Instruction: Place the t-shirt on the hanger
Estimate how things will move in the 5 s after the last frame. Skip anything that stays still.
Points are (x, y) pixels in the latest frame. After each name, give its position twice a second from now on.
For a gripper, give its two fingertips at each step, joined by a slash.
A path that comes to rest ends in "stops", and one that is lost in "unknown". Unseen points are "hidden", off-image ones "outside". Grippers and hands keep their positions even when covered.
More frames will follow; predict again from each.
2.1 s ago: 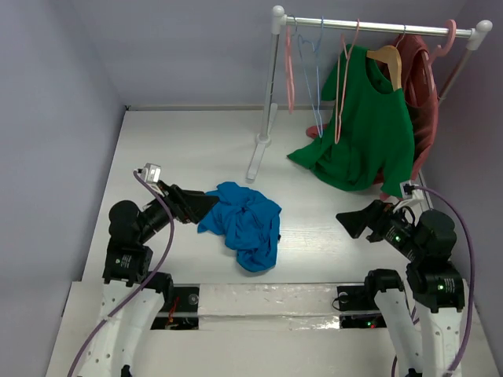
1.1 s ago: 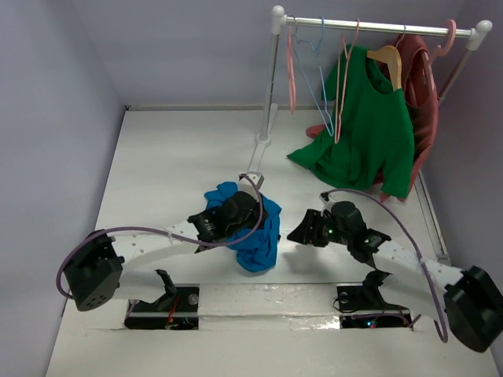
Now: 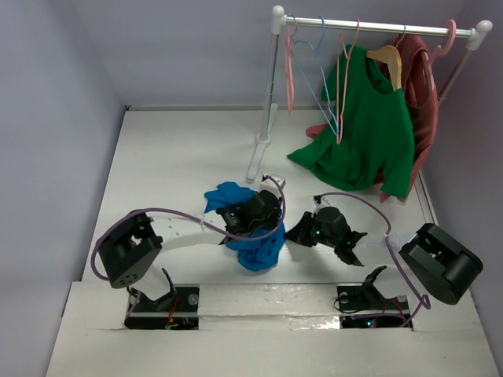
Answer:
robot's left gripper: (273, 215)/(276, 216) (267, 217)/(273, 220) (265, 217)/(266, 218) (267, 211)/(267, 211) (272, 213)/(275, 215) (272, 211)/(275, 212) (270, 210)/(272, 210) (270, 201)/(270, 201) (265, 194)/(265, 194) stops
robot's right gripper: (285, 233)/(285, 233) (285, 234)/(285, 234) (284, 234)/(284, 234) (286, 234)/(286, 234) (289, 231)/(289, 231) (290, 234)/(290, 234) (290, 234)/(290, 234) (292, 234)/(292, 234) (287, 221)/(303, 220) (329, 122)/(331, 122) (342, 70)/(360, 72)

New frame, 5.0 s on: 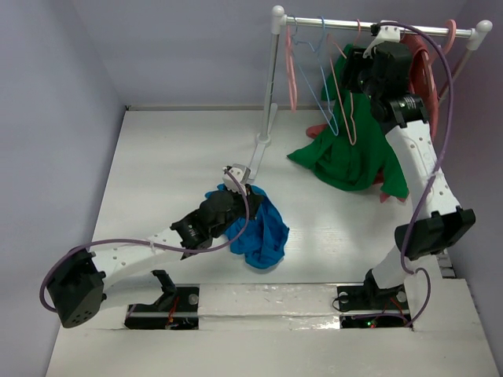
blue t-shirt: (253, 225) (253, 225) (252, 225) (251, 225) (251, 224) (250, 211) (249, 211) (251, 212) (245, 201) (238, 189) (237, 186)
thin pink wire hanger: (345, 82) (346, 81) (347, 89) (348, 104) (340, 184) (313, 215) (306, 220) (289, 216) (270, 197) (252, 178) (251, 173)
robot's left gripper: (261, 196)/(261, 196) (261, 198)/(261, 198) (257, 197)/(257, 197) (251, 191)/(251, 191) (249, 185)/(249, 185) (246, 171)/(246, 171) (249, 172)/(249, 172) (258, 181)/(258, 181) (266, 173)/(266, 173) (268, 174)/(268, 174) (244, 167)/(256, 169)
robot's right gripper: (342, 70)/(359, 71) (351, 73)/(352, 73) (359, 67)/(359, 67) (355, 97)/(355, 97) (344, 180)/(345, 180) (320, 212)/(320, 212) (313, 219)/(313, 219) (294, 213)/(294, 213) (269, 195)/(270, 195) (270, 172)/(270, 172) (265, 172)/(265, 172)

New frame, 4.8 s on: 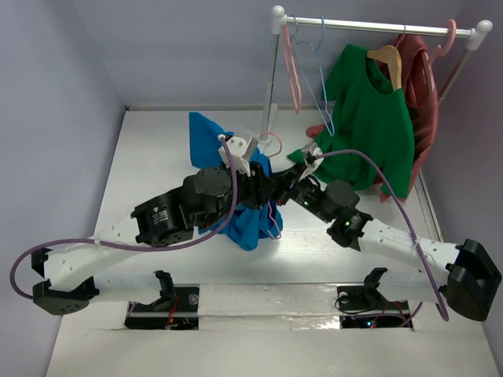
blue t-shirt: (234, 185) (242, 186) (243, 186) (245, 192) (247, 194) (245, 194) (242, 194) (239, 193) (240, 187) (243, 188) (249, 209)
thin pink wire hanger: (248, 174) (256, 171) (257, 172) (256, 173) (253, 167) (250, 165) (247, 163) (244, 162) (247, 149) (251, 152) (251, 186)
robot's left gripper: (269, 178)/(275, 180) (223, 143)/(243, 139) (251, 148)/(269, 144) (260, 153)/(268, 151) (258, 154)/(258, 154) (248, 150)/(248, 150) (249, 153)/(249, 152) (246, 151)/(246, 151) (249, 135)/(249, 135) (252, 133)/(252, 133) (252, 178)/(252, 178)
robot's right gripper: (257, 174)/(257, 174) (269, 172)/(269, 172) (269, 174)/(269, 174) (262, 176)/(263, 176) (254, 183)/(260, 178) (275, 211)/(280, 208) (272, 225)/(286, 214) (269, 224)/(269, 224) (270, 235)/(270, 235) (267, 241)/(267, 241) (260, 246)/(263, 245)

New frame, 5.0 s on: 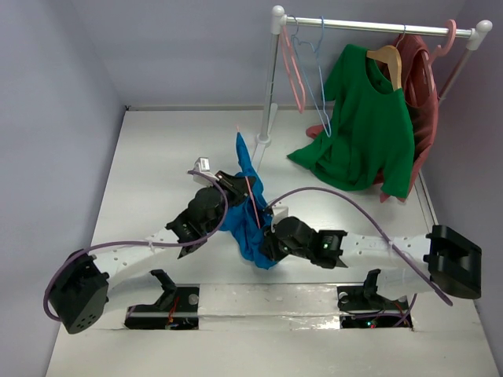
blue t-shirt: (249, 210) (252, 215) (253, 218) (252, 221) (249, 224) (249, 226) (250, 226) (252, 215) (256, 205) (278, 212) (299, 219)
thin pink wire hanger: (251, 188) (253, 192) (253, 193) (256, 196) (259, 200) (259, 203) (261, 207) (268, 203) (280, 191) (311, 190) (342, 188)
robot's left gripper: (252, 178)/(252, 178) (254, 181)/(254, 181) (254, 181)/(254, 181) (241, 173)/(252, 167) (238, 156)/(246, 153) (246, 154)/(248, 154) (243, 148)/(243, 148) (206, 111)/(206, 111) (198, 113)/(198, 113) (173, 119)/(182, 116) (168, 160)/(196, 164)
robot's right gripper: (259, 247)/(264, 244) (254, 225)/(263, 220) (256, 210)/(260, 209) (260, 211)/(260, 211) (263, 217)/(263, 217) (262, 219)/(262, 219) (265, 222)/(265, 222) (272, 233)/(272, 233) (293, 203)/(293, 203) (319, 220)/(319, 220) (348, 197)/(348, 197)

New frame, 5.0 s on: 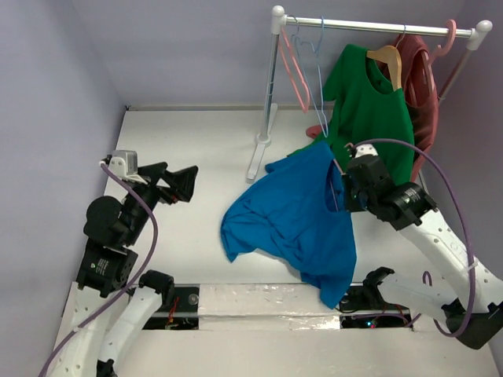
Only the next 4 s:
blue t-shirt: (299, 219) (315, 181) (327, 136) (331, 132) (326, 126) (328, 128) stops
thin pink wire hanger: (342, 188) (346, 135) (353, 80) (357, 81) (350, 67) (350, 73) stops
robot's left gripper: (168, 161)/(196, 164) (183, 186)/(209, 194) (183, 188)/(209, 198) (184, 188)/(209, 198) (184, 188)/(209, 198) (184, 188)/(209, 197) (186, 187)/(212, 195) (176, 176)/(201, 183) (173, 175)/(198, 180)
robot's right gripper: (348, 197)/(348, 197) (362, 135)/(362, 135) (368, 79)/(368, 79) (368, 91)/(368, 91) (366, 66)/(366, 66) (351, 84)/(373, 86) (376, 112)/(408, 117) (380, 185)/(406, 178) (382, 197)/(409, 190)

